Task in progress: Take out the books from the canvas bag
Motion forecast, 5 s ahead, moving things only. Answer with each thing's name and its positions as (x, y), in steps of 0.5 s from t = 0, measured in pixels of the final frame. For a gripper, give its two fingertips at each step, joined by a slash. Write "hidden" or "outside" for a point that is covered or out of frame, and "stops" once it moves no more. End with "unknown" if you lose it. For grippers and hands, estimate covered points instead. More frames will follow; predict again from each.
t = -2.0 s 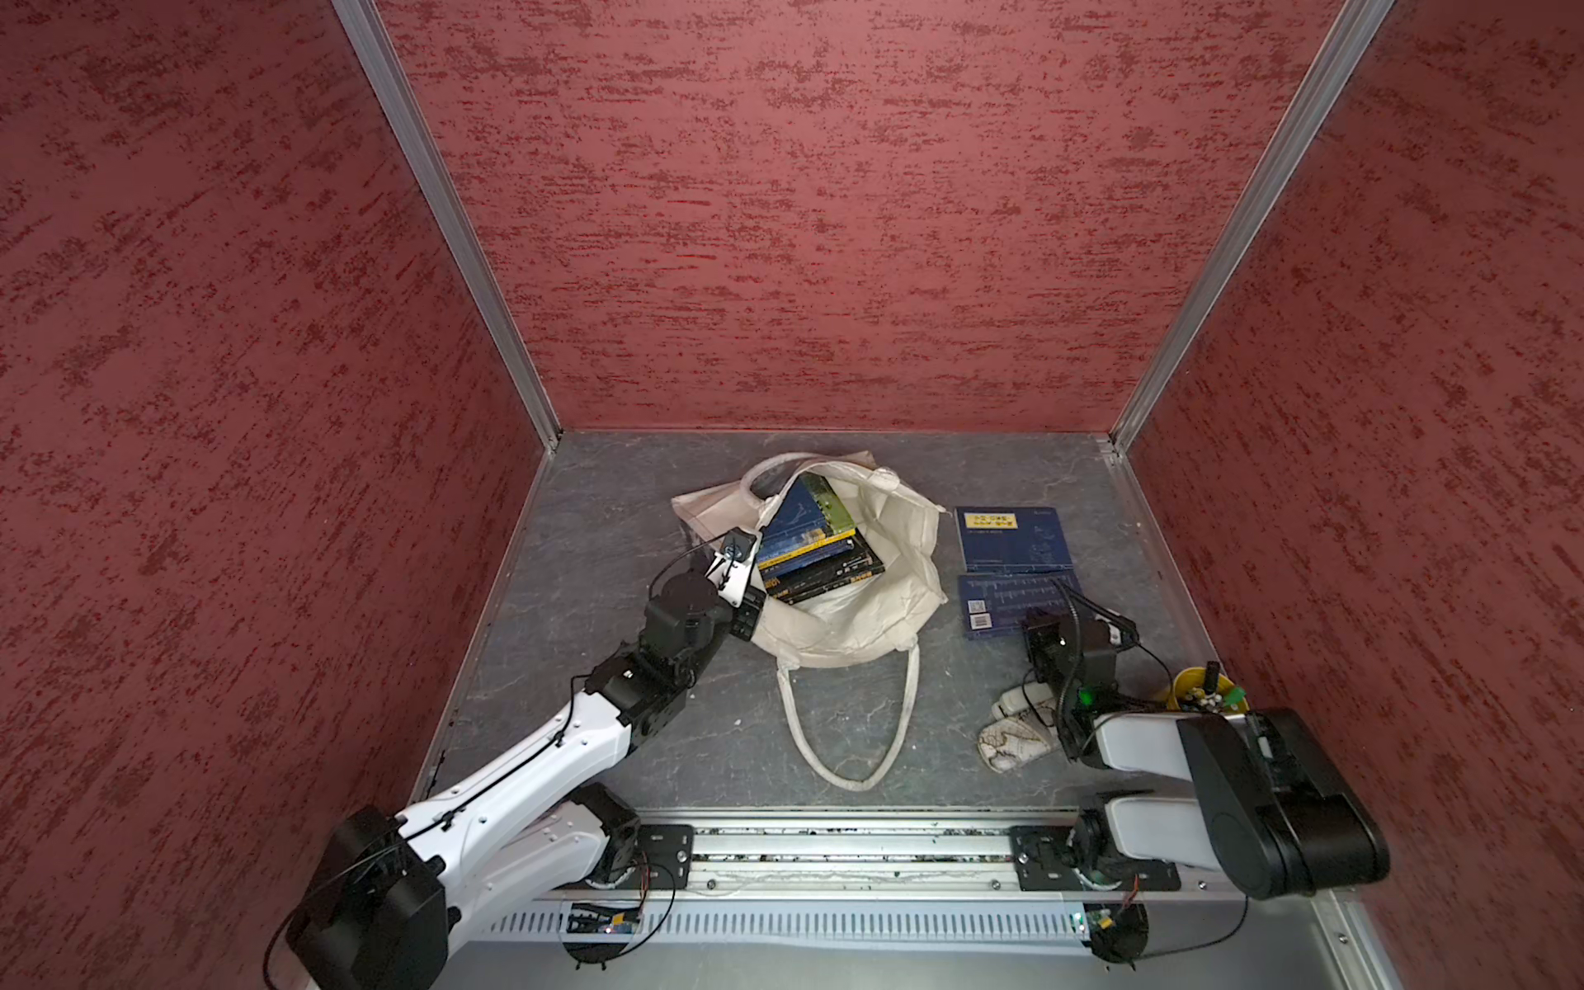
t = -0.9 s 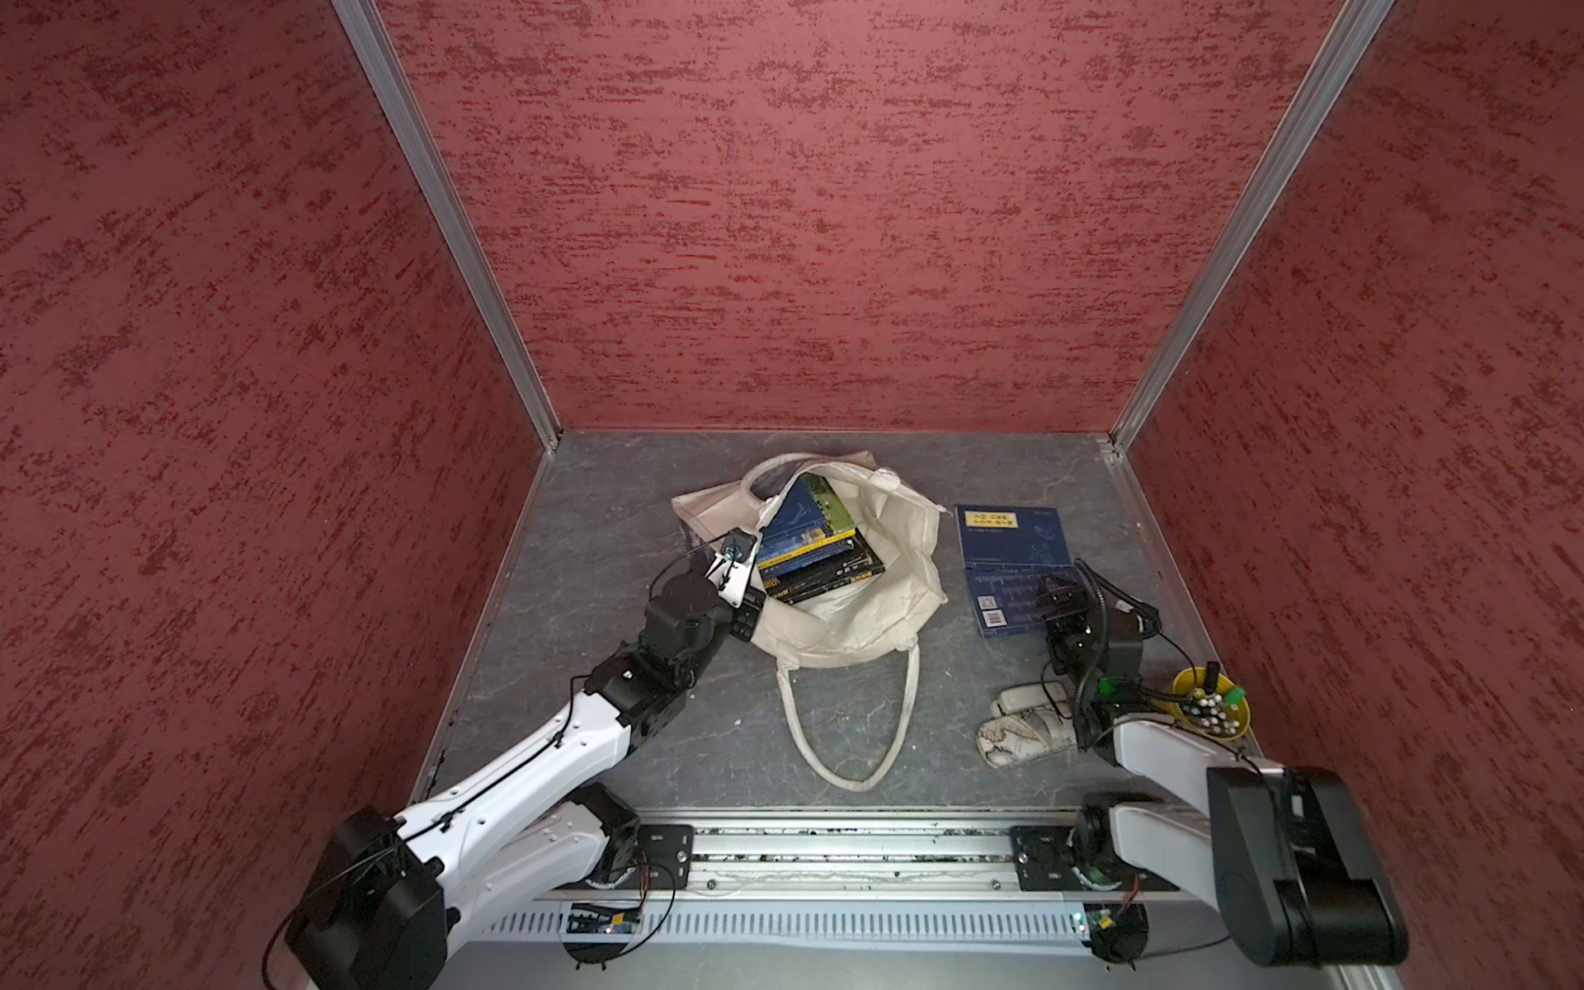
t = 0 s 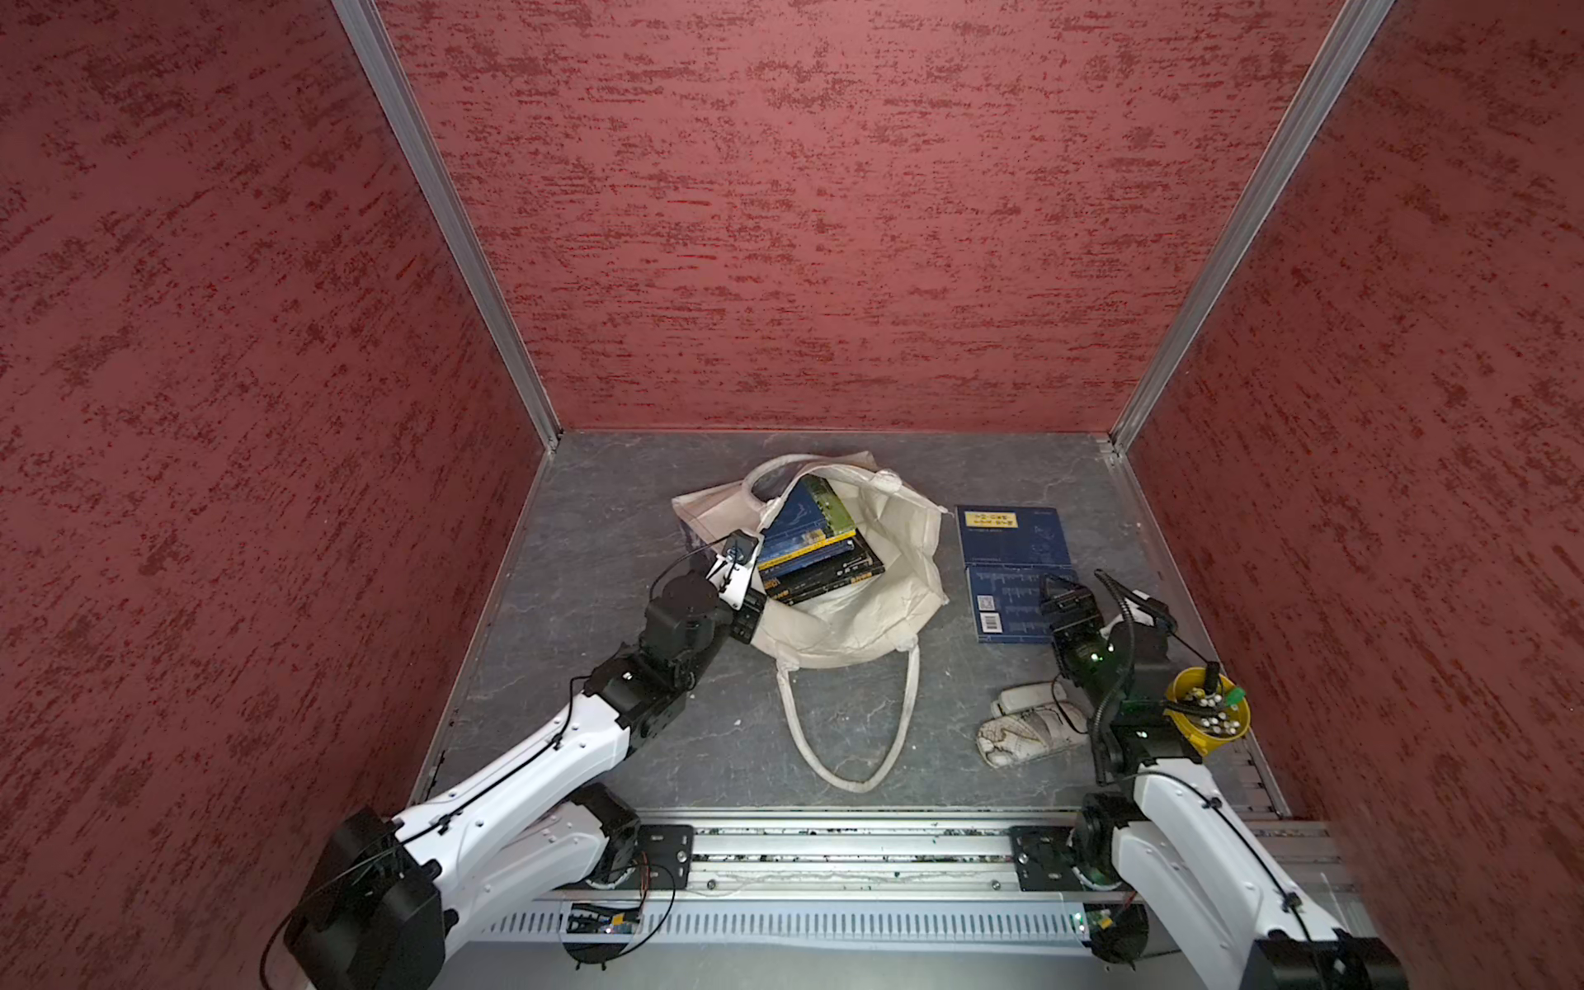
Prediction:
robot's right gripper: (1039, 575)/(1053, 617) (928, 562)/(950, 583) (798, 561)/(825, 572) (764, 539)/(789, 550) (768, 521)/(790, 535) (765, 511)/(786, 525) (763, 512)/(781, 524) (760, 511)/(776, 520) (785, 534)/(802, 548) (786, 551)/(799, 563) (782, 537)/(791, 545)

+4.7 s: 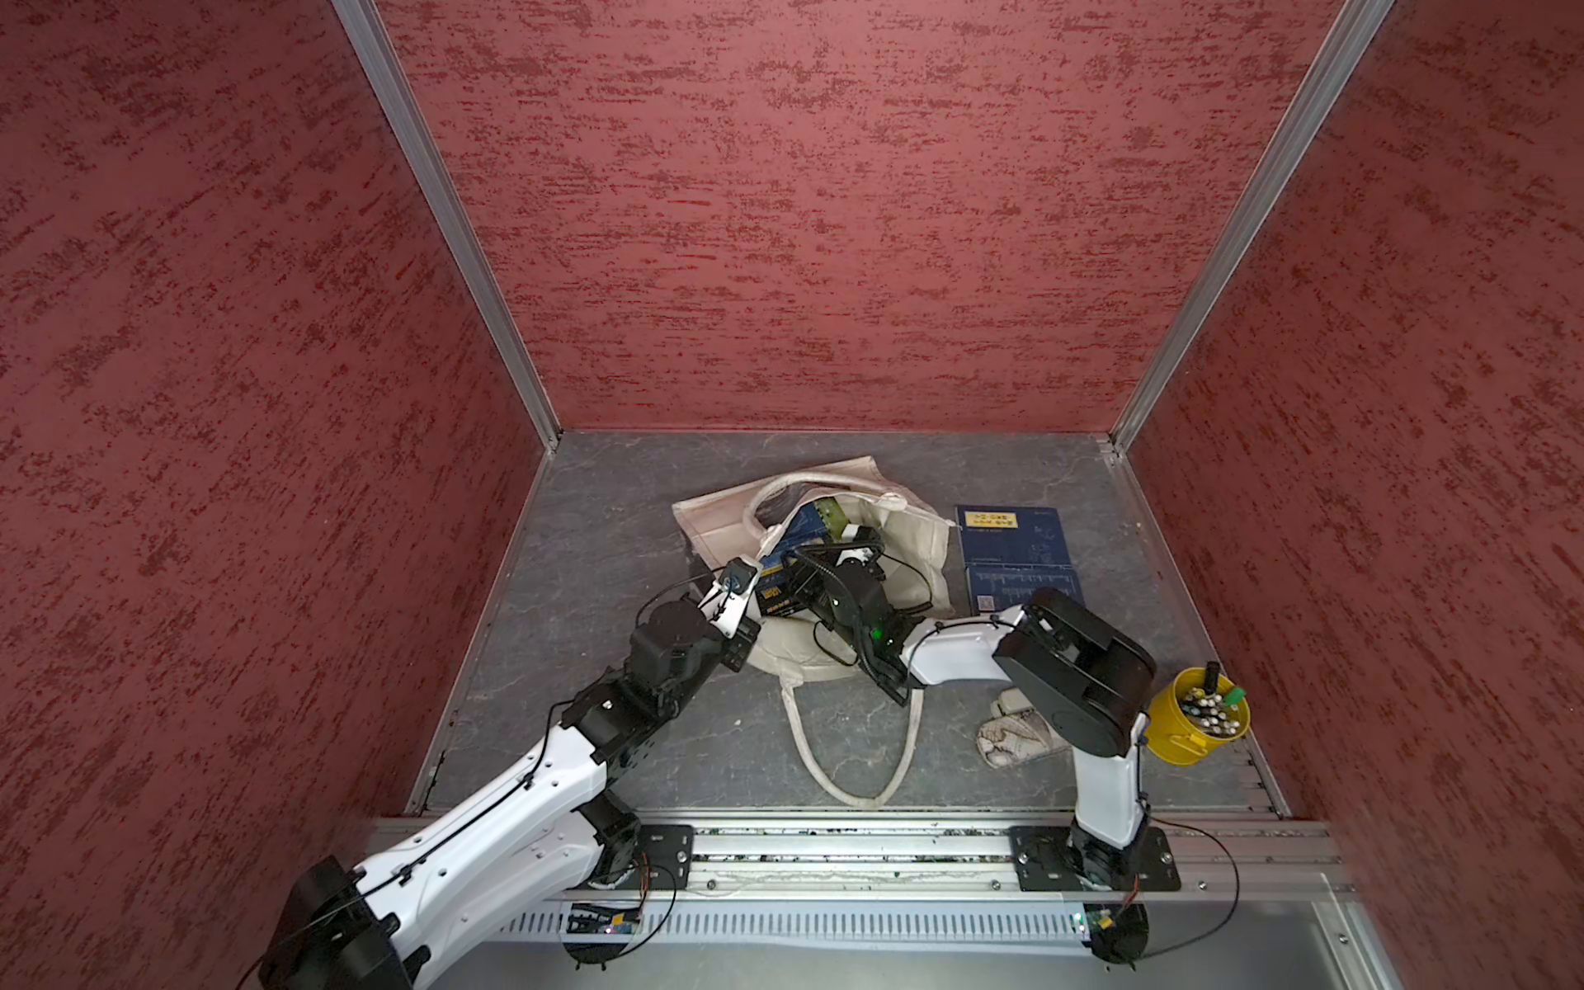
robot's right gripper: (787, 551)/(797, 560) (780, 530)/(789, 538) (785, 535)/(790, 540) (813, 551)/(818, 556) (813, 555)/(822, 565) (816, 562)/(818, 565) (826, 564)/(829, 568) (813, 568)/(820, 576) (811, 569)/(812, 570) (836, 566)/(838, 568) (829, 565)/(840, 577)

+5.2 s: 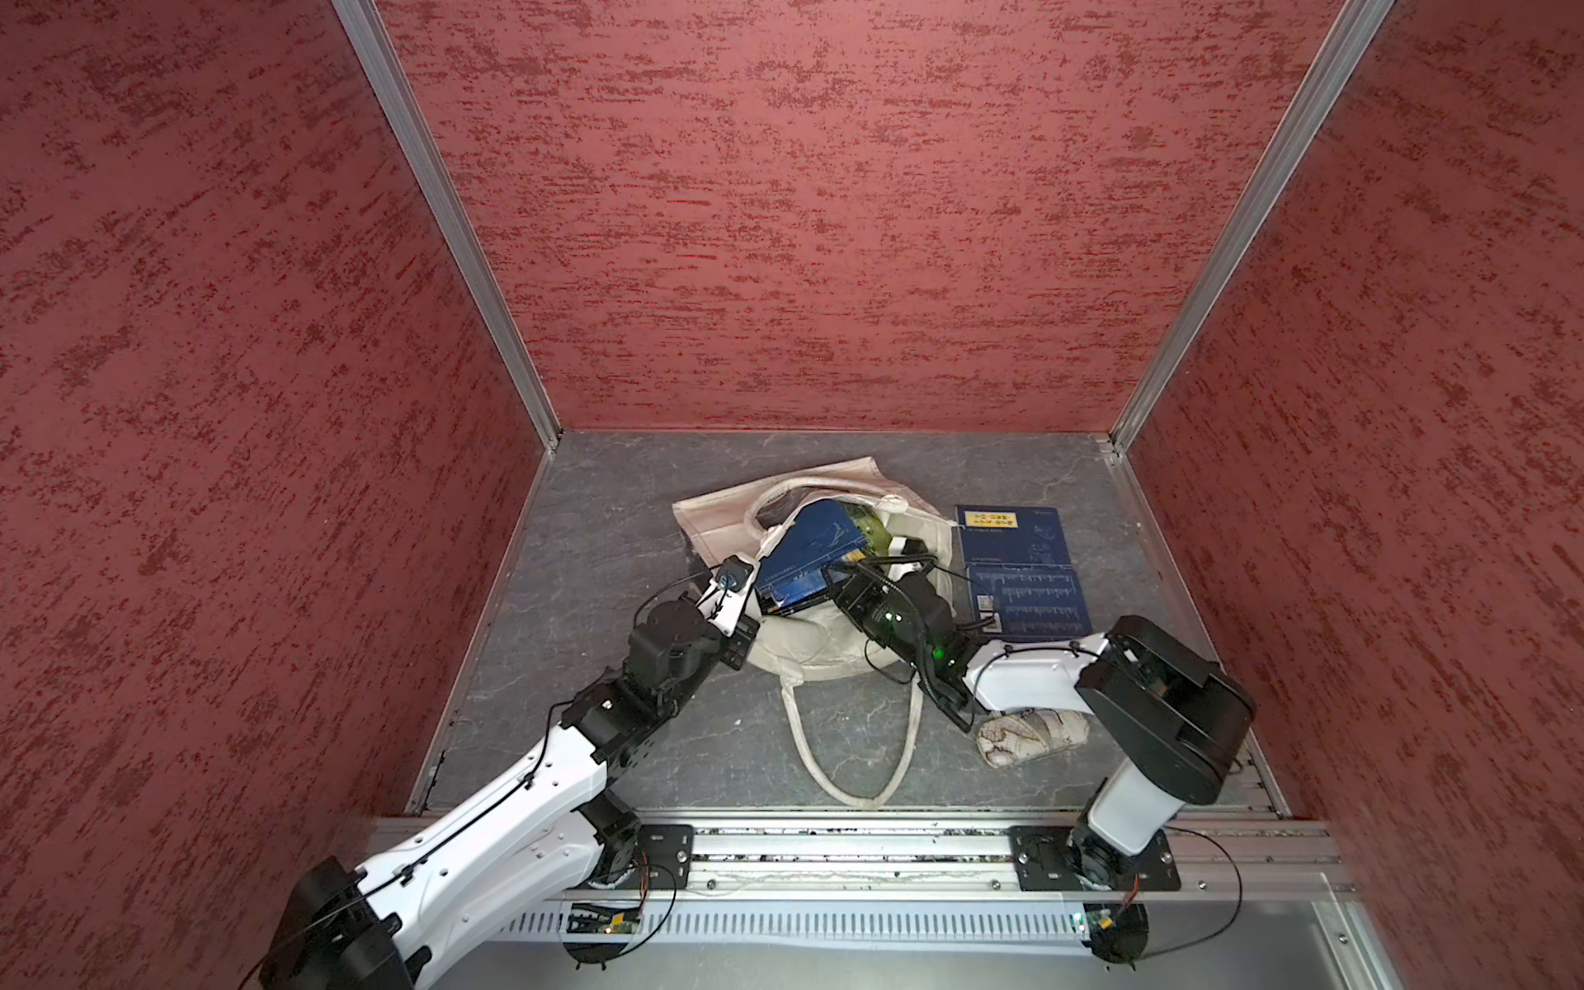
Animal Farm book: (837, 552) (837, 552) (837, 552) (841, 554) (844, 556) (844, 557) (836, 563) (824, 570) (861, 548) (932, 512) (1043, 509)
robot's right gripper: (826, 565)/(836, 578) (828, 567)/(832, 572) (834, 554)/(838, 560) (838, 549)/(841, 551) (849, 554)/(853, 556) (852, 552)/(856, 553) (857, 562)/(860, 563) (841, 575)/(844, 574) (893, 542)/(896, 541) (958, 514)/(960, 514) (1083, 518)/(1085, 521)

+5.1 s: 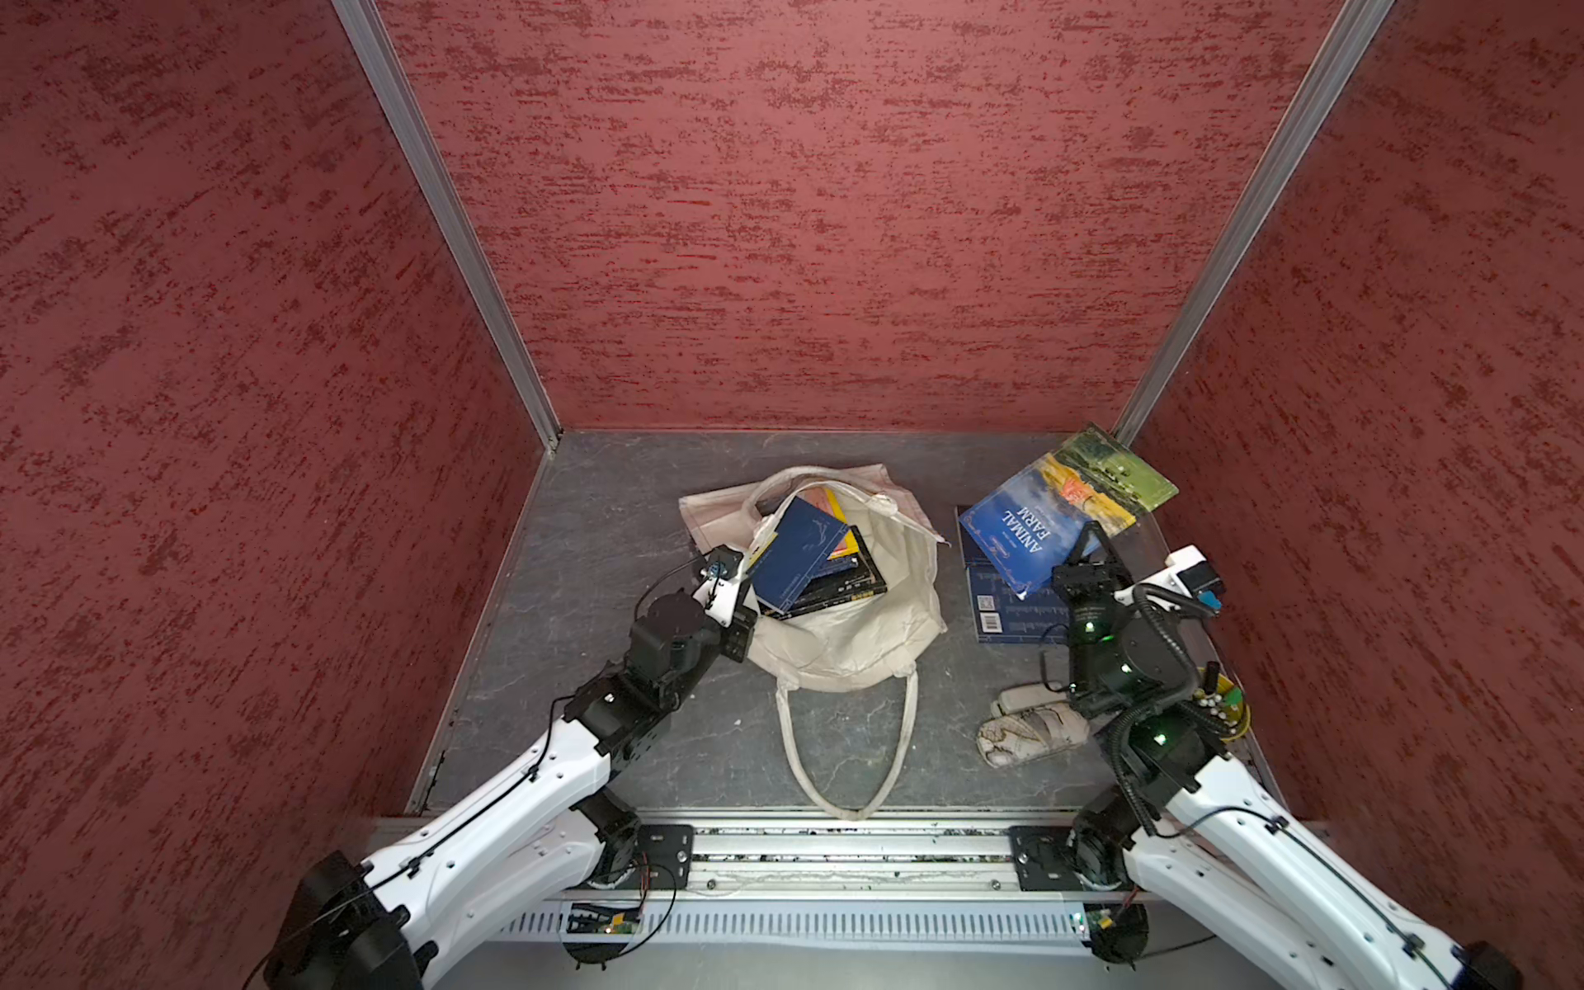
Animal Farm book: (1067, 510) (1044, 549) (1037, 532) (1027, 531) (1016, 530) stops
robot's right gripper: (1089, 525)/(1091, 528) (1063, 560)/(1065, 564) (1055, 541)/(1056, 545) (1044, 535)/(1044, 539) (1034, 536)/(1034, 543) (1037, 526)/(1032, 573) (1025, 508)/(1024, 550) (945, 548)/(950, 564) (817, 617)/(831, 626) (789, 590)/(801, 604) (789, 563)/(800, 577)

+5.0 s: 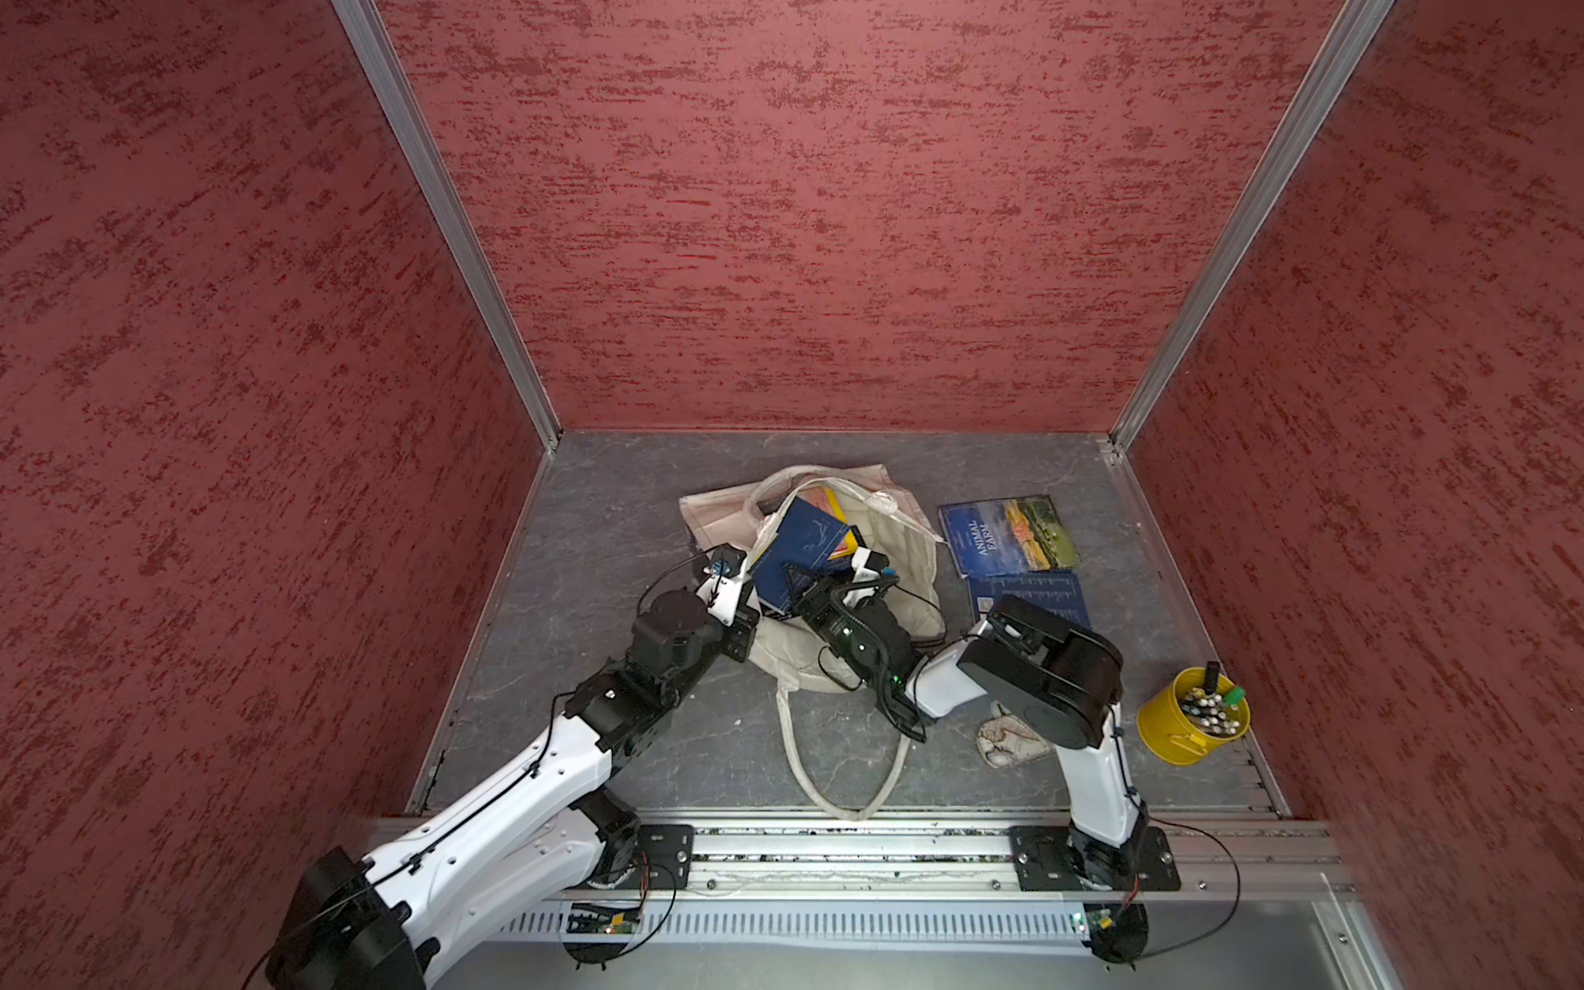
dark blue book with yellow label: (795, 554) (799, 554) (815, 552) (859, 544) (959, 548) (1032, 569) (1041, 600) (1040, 609) (1030, 609) (1027, 606) (1023, 592)
robot's right gripper: (789, 563)/(800, 577) (793, 566)/(795, 569) (823, 571)/(825, 572) (851, 578)/(853, 578) (967, 582)/(969, 583) (1021, 585)/(1022, 588) (1028, 614)/(1028, 619) (1031, 620)/(1031, 624) (1017, 619)/(1016, 628) (1020, 585)/(1017, 632) (1029, 552)/(1028, 601)

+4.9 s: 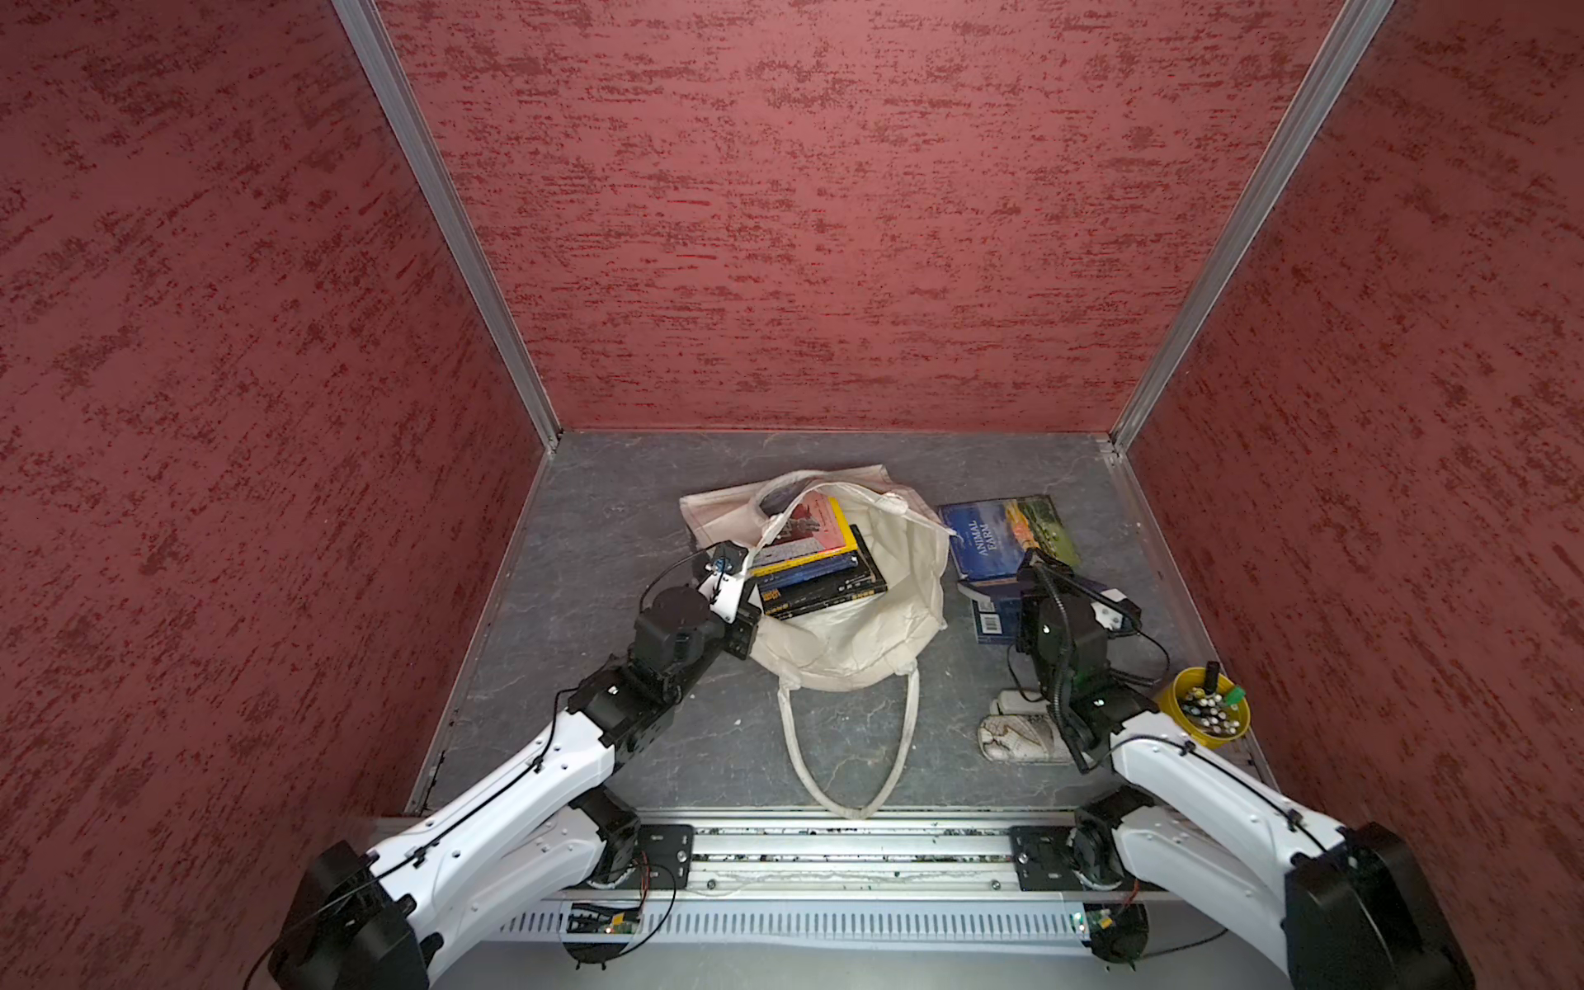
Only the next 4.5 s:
robot's right gripper: (1031, 550)/(1029, 600) (1022, 571)/(1026, 622) (1016, 567)/(1024, 619) (961, 561)/(971, 591) (883, 580)/(899, 597) (824, 597)/(846, 613) (813, 579)/(838, 603) (798, 567)/(819, 588) (810, 558)/(824, 572) (815, 554)/(828, 568)

